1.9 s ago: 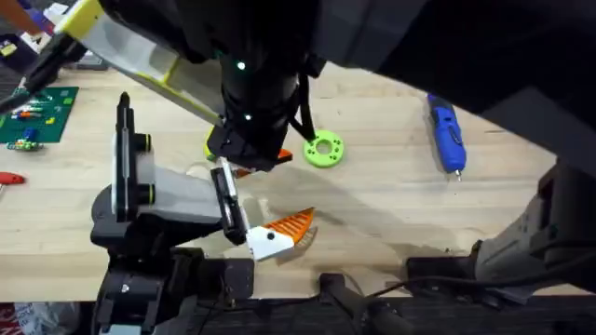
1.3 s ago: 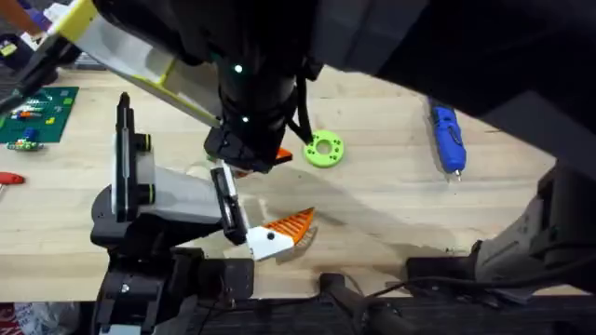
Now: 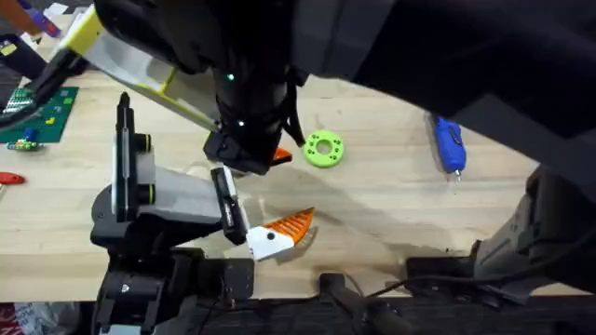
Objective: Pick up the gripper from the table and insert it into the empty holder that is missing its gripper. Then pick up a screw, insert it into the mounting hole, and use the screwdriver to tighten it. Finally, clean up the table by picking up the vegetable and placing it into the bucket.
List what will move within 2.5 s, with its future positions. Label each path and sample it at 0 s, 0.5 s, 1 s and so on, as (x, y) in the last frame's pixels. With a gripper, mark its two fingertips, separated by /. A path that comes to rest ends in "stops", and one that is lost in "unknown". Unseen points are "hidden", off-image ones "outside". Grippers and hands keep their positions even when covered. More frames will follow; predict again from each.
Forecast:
orange and white gripper finger: (257, 157) (257, 157) (257, 157) (257, 158) (261, 167) (266, 180)
left gripper: (314, 207)/(292, 155) (314, 207)/(292, 155) (314, 207)/(293, 156) (314, 207)/(293, 156) (310, 196)/(296, 163) (304, 178)/(301, 174)
right gripper: (232, 154)/(242, 172) (232, 154)/(242, 172) (231, 156)/(241, 175) (226, 166)/(238, 187) (248, 167)/(262, 193) (284, 160)/(299, 190)

